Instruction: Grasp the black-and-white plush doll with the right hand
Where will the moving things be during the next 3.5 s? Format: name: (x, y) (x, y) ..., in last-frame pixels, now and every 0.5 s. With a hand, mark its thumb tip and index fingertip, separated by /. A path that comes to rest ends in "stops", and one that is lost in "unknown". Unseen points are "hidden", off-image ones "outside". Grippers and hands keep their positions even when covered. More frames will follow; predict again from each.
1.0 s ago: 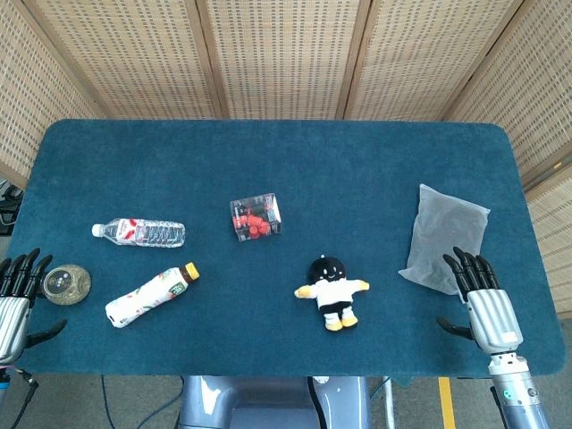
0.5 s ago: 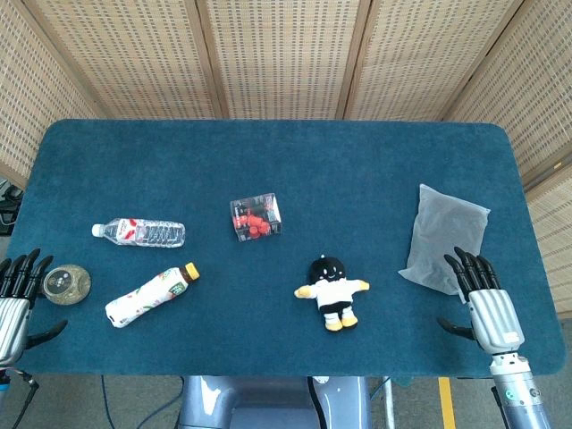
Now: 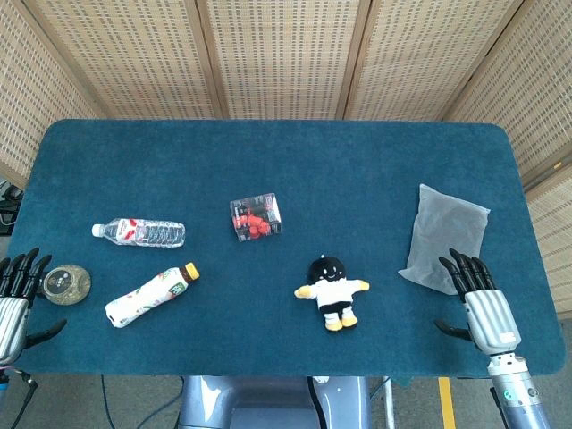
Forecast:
right robot hand: (434, 321)/(439, 257) (413, 313)/(405, 259) (349, 317)/(336, 271) (320, 309)/(308, 277) (308, 310)/(295, 280) (303, 304)/(291, 278) (307, 300)/(297, 276) (309, 299)/(299, 275)

